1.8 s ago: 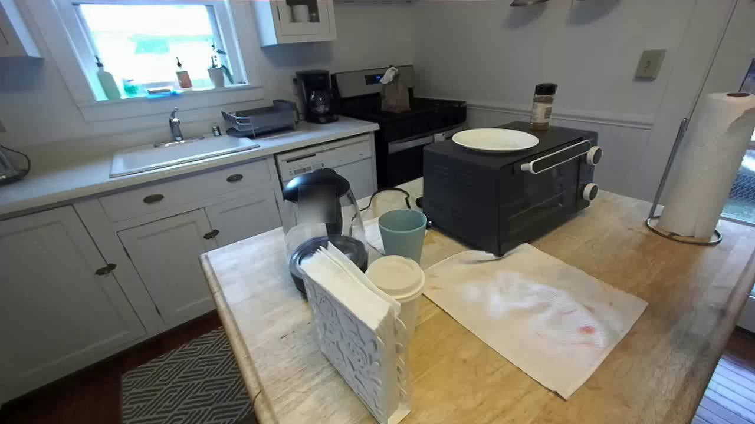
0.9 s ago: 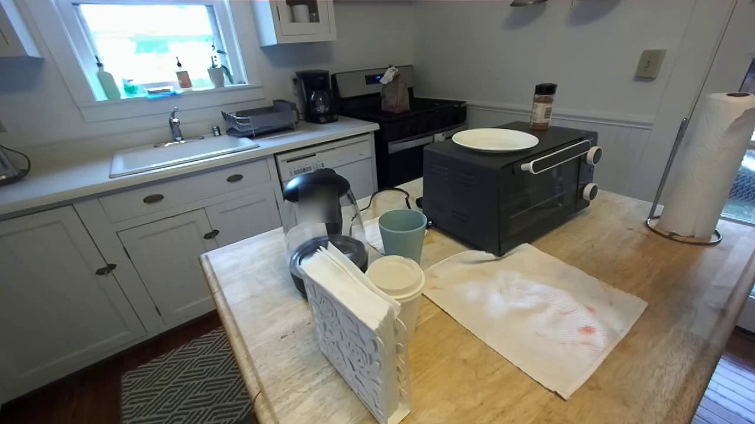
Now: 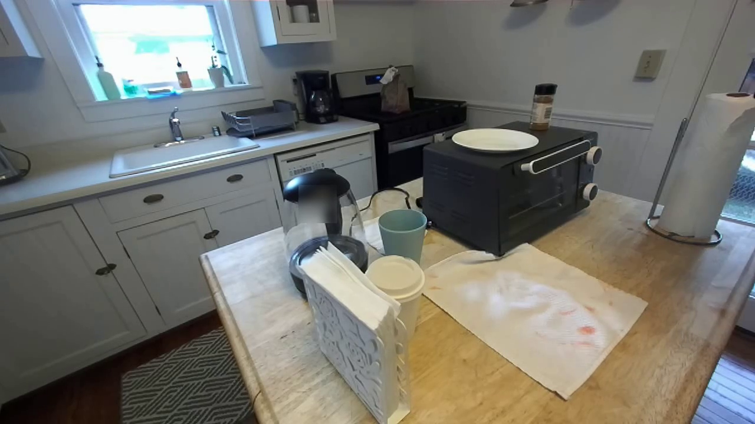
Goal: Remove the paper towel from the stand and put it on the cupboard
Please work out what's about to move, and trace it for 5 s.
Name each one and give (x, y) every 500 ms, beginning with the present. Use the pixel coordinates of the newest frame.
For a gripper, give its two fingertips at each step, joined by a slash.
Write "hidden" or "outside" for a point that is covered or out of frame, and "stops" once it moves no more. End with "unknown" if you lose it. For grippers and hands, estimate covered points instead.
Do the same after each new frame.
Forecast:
white paper towel roll: (709, 166) (709, 166) (709, 166) (709, 166) (709, 166) (709, 166) (709, 166) (709, 166) (710, 159) (711, 151) (715, 141)
black robot gripper: outside outside (733, 81)/(754, 85) (721, 85)/(754, 88) (709, 88)/(754, 90) (692, 92)/(752, 90) (687, 94)/(748, 88) (681, 100)/(736, 95) (697, 95)/(737, 89) (715, 89)/(739, 82) (735, 76)/(746, 70)

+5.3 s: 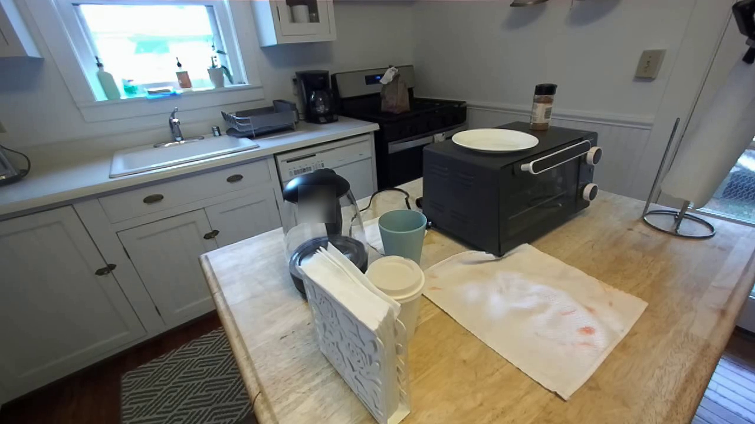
white paper towel roll: (720, 134) (737, 104) (747, 80) (751, 59) (751, 45) (749, 39) (740, 62) (726, 93) (711, 126) (696, 159) (690, 176)
black robot gripper: (747, 62)/(754, 60) outside outside outside outside outside outside outside outside (714, 88)/(728, 81) (702, 107)/(716, 99)

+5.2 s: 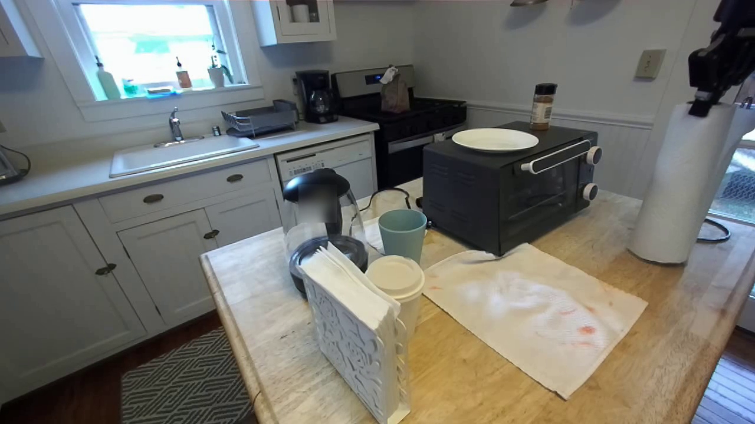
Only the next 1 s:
black robot gripper: (697, 115)/(711, 107) (700, 99)/(727, 92) (703, 82)/(742, 77)

